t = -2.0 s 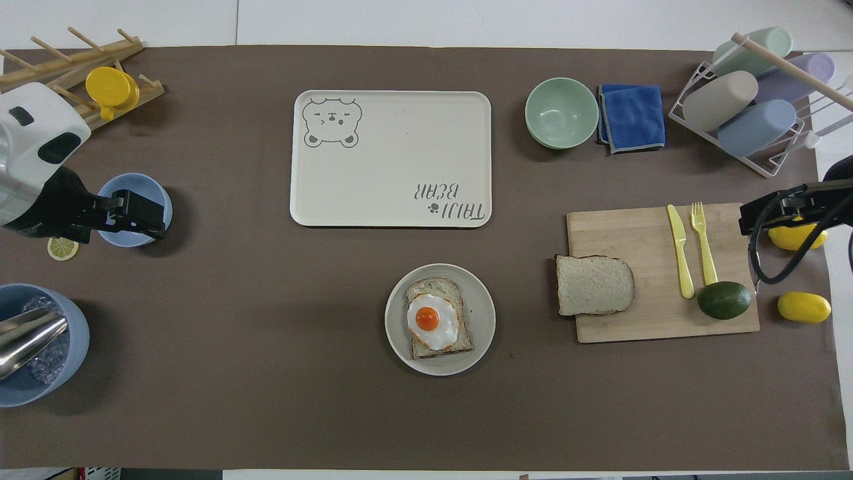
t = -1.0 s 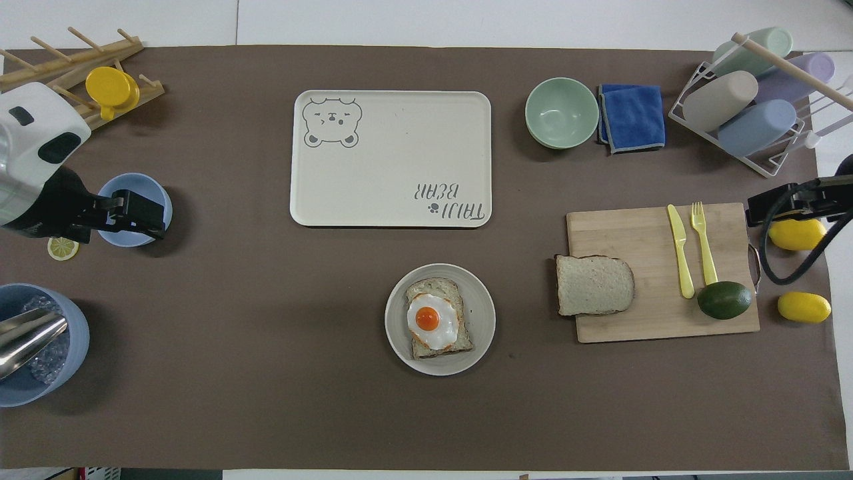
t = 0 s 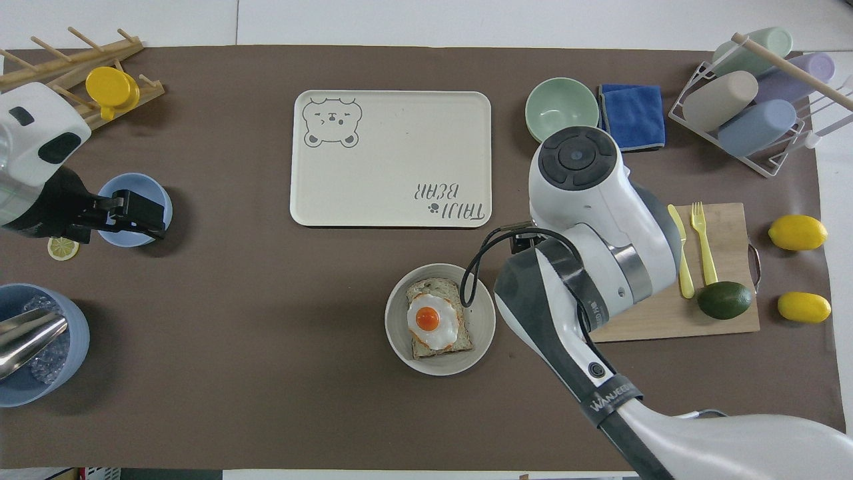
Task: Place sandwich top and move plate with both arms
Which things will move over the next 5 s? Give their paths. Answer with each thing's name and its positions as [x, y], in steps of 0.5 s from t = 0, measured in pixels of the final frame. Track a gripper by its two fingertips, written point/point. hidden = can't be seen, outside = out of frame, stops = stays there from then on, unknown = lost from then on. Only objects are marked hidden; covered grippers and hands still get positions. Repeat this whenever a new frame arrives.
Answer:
plain bread slice: hidden hidden [594, 285] [594, 285] [596, 284] [566, 287] [485, 298] [456, 310] [445, 319] stops
robot's left gripper: [157, 229]/[86, 234] [157, 229]/[86, 234] [157, 229]/[86, 234] [157, 229]/[86, 234] [156, 229]/[86, 234] [156, 229]/[86, 234] [154, 228]/[83, 234] [145, 227]/[74, 234] [139, 226]/[68, 233] [141, 216]/[71, 224] [161, 226]/[94, 234]
robot's right gripper: [588, 242]/[533, 250] [588, 265]/[539, 274] [584, 280]/[539, 293] [592, 282]/[552, 296] [583, 289]/[567, 294] [559, 290]/[553, 292] [486, 306]/[480, 308] [444, 322]/[438, 323] [429, 330]/[424, 331] [435, 328]/[405, 337] [494, 281]/[438, 287]

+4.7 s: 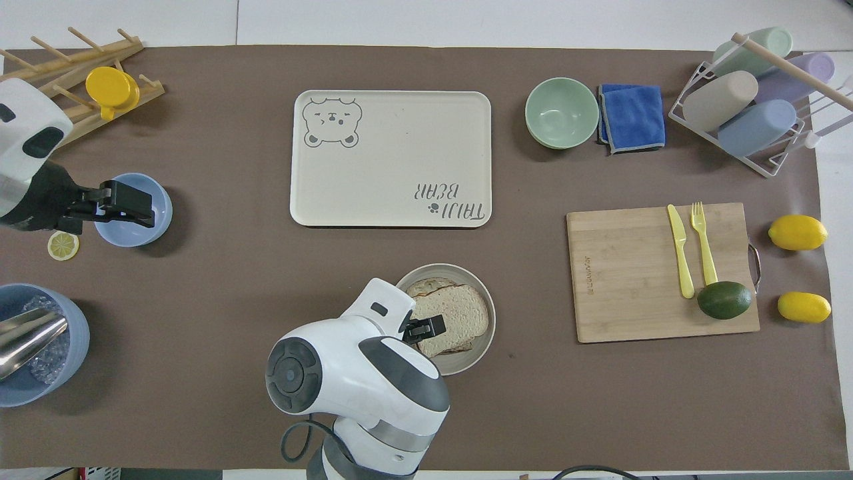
plain bread slice: [445, 320] [445, 320] [445, 320] [445, 320] [445, 320] [445, 320] [445, 320] [445, 320] [449, 323] [445, 293] [419, 215]
round white plate: [440, 319] [440, 319] [440, 319] [440, 319] [440, 319] [440, 319] [440, 319] [440, 319] [442, 322] [434, 296] [409, 220]
bread slice with fried egg: [437, 319] [437, 319] [437, 319] [437, 319] [437, 319] [437, 319] [437, 319] [437, 319] [440, 321] [433, 295] [409, 220]
robot's left gripper: [146, 217]/[78, 225] [191, 231]/[126, 238] [305, 283]/[249, 285] [370, 305]/[320, 313] [385, 310]/[338, 318] [404, 322]/[368, 325] [403, 324]/[375, 327] [401, 328]/[384, 329] [395, 326]/[393, 327] [391, 311]/[388, 311] [354, 233]/[352, 233]
robot's right gripper: [434, 323]/[390, 334] [575, 254]/[513, 255] [731, 245]/[659, 242] [810, 232]/[736, 233] [816, 232]/[742, 231] [819, 223]/[745, 225] [837, 227]/[764, 229] stops

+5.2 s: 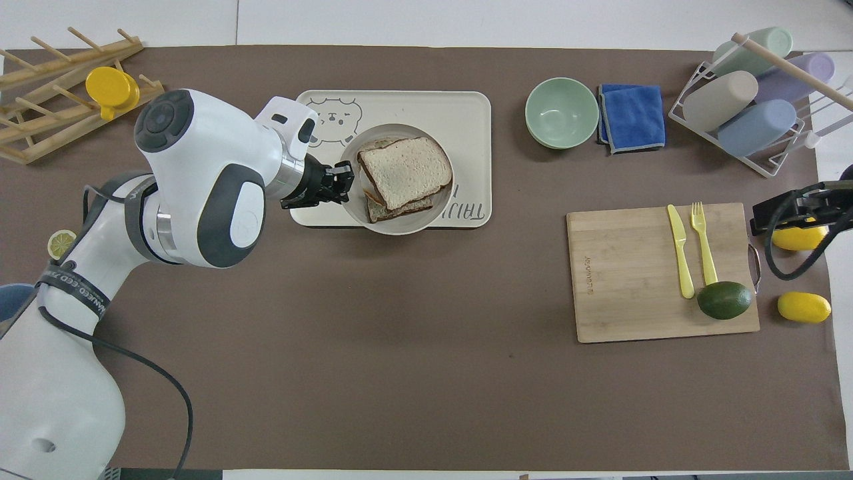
plain bread slice: [404, 172] [397, 141] [387, 149] stops
round white plate: [396, 179] [389, 149] [380, 156] stops
bread slice with fried egg: [396, 179] [389, 150] [380, 157] stops
robot's left gripper: [344, 197]/[342, 198] [337, 161]/[335, 162] [332, 168]/[331, 169] [334, 166]/[324, 171] [324, 141]/[282, 157] [237, 142]/[183, 158] [183, 208]/[117, 223] [187, 259]/[122, 267] [158, 224]/[89, 233] stops

